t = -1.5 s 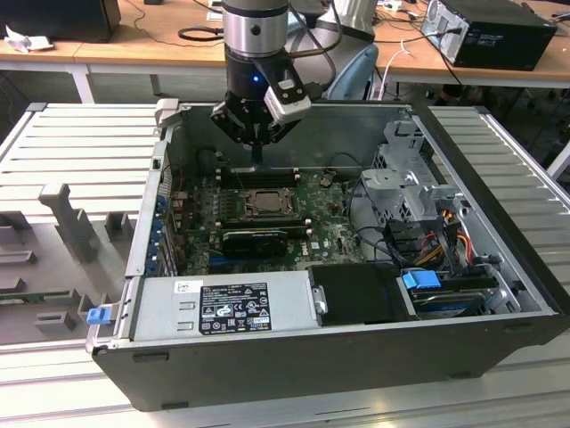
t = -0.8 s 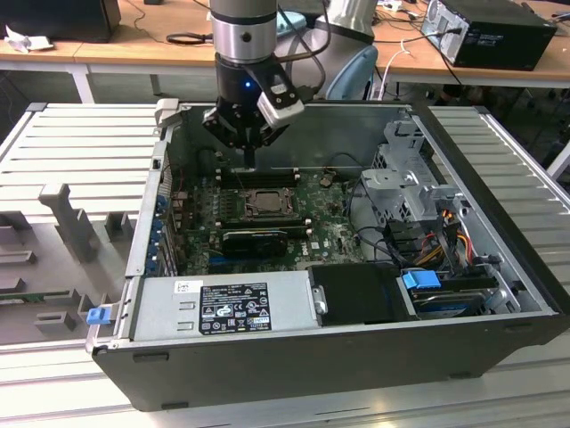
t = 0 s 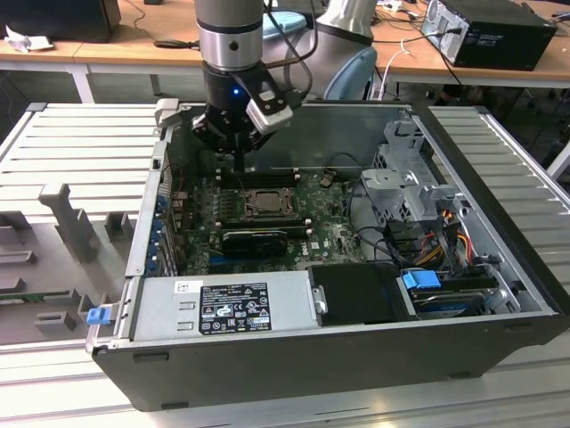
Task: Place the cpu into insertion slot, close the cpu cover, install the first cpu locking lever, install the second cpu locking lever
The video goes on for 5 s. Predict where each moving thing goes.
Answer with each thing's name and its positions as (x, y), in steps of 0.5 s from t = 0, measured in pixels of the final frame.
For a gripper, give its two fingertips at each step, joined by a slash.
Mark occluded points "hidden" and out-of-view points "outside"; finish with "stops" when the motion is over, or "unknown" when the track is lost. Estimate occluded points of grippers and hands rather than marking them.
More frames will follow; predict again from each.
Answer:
first metal CPU locking lever: (239, 179) (239, 179) (239, 179) (239, 179) (239, 179) (239, 179) (242, 178) (243, 177) (253, 179) (264, 180) (264, 181)
gripper: (240, 173)/(239, 173) (232, 176)/(231, 176) (223, 180)/(222, 180) (220, 180)/(220, 180) (221, 174)/(221, 174) (226, 173)/(226, 173) (232, 173)/(232, 173) (235, 174)/(235, 174) (238, 174)/(238, 175) (255, 176)/(255, 176) (262, 174)/(262, 174)

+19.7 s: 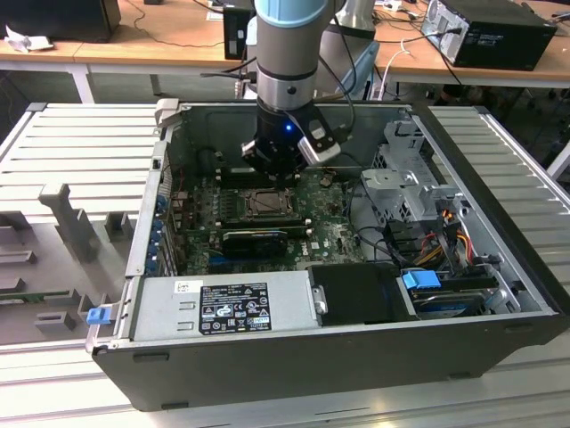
gripper: (279, 191)/(279, 191) (280, 193)/(279, 193) (280, 189)/(280, 189) (280, 187)/(280, 187) (281, 191)/(281, 191) (282, 195)/(282, 195) (283, 201)/(283, 202) (282, 199)/(282, 199) (280, 207)/(279, 207) (271, 206)/(270, 206) (264, 211)/(264, 211)

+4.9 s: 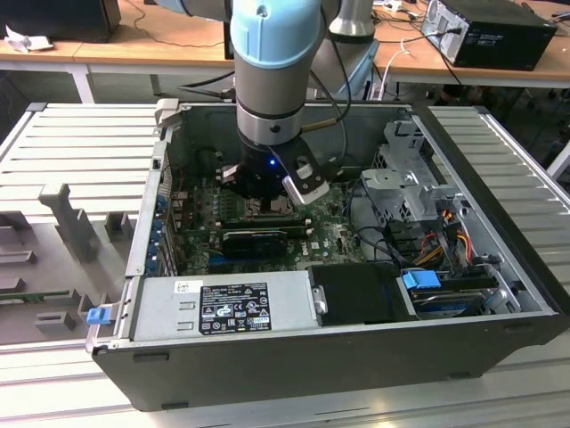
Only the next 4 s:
gripper: (266, 211)/(265, 211) (257, 214)/(256, 214) (255, 219)/(255, 219) (249, 218)/(249, 218) (246, 223)/(245, 223) (244, 223)/(244, 223) (244, 222)/(244, 222) (244, 217)/(244, 218) (244, 213)/(244, 213)

